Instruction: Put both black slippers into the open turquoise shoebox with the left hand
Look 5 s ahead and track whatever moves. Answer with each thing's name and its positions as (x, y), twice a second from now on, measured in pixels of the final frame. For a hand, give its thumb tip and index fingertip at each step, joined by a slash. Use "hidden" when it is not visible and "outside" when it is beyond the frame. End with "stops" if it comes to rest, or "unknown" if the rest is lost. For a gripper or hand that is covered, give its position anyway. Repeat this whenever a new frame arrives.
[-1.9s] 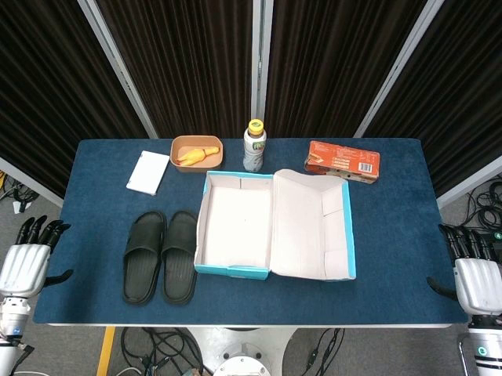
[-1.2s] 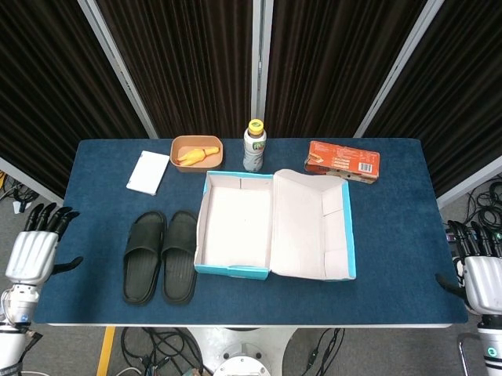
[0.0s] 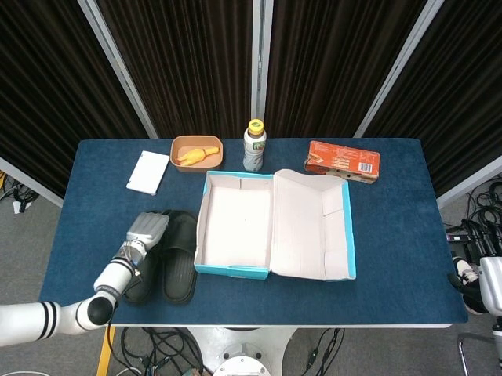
black slipper: (180, 257) (180, 257) (181, 256) (166, 234) (180, 212) (221, 204) (244, 211) (249, 215) (253, 222) stops
left robot hand: (167, 242)/(180, 215) (171, 248)/(183, 222) (173, 245)/(180, 223) (153, 224)/(157, 198) (163, 206)/(167, 174) (202, 200)/(210, 163) (226, 205)/(235, 171) (232, 210)/(240, 179) (236, 218)/(243, 186) (237, 222)/(244, 189) (236, 221)/(247, 176)
right robot hand: (448, 275)/(462, 220) (446, 276)/(460, 221) (449, 274)/(464, 220) (450, 274)/(465, 219) (451, 271)/(465, 215) stops

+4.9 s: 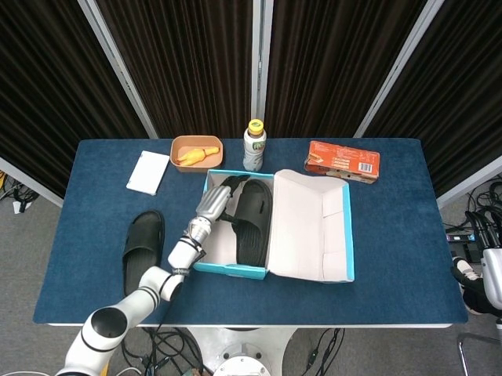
black slipper: (144, 257) (144, 257) (144, 257) (144, 257) (144, 258) (152, 236) (180, 204) (220, 201) (225, 209) (225, 218) (227, 222)
left robot hand: (237, 221)/(249, 177) (231, 219)/(238, 170) (166, 218)/(176, 169) (138, 235)/(149, 193) (135, 249)/(143, 218) (140, 231)/(146, 200) (164, 203)/(171, 167) (205, 199)/(214, 163) (211, 206)/(220, 171) (211, 215)/(220, 183) (213, 221)/(224, 188)
right robot hand: (452, 267)/(466, 212) (448, 266)/(462, 211) (444, 266)/(456, 210) (440, 266)/(450, 211) (440, 268)/(451, 213) (441, 269)/(453, 214) (442, 270)/(454, 215) stops

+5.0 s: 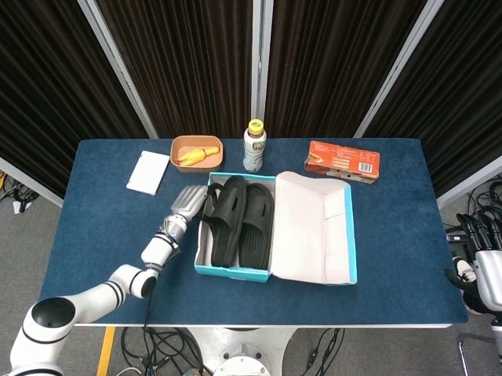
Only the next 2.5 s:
left robot hand: (213, 221)/(224, 188) (213, 223)/(227, 185) (216, 224)/(235, 185) (219, 224)/(242, 187) (201, 217)/(214, 179) (166, 202)/(166, 164)

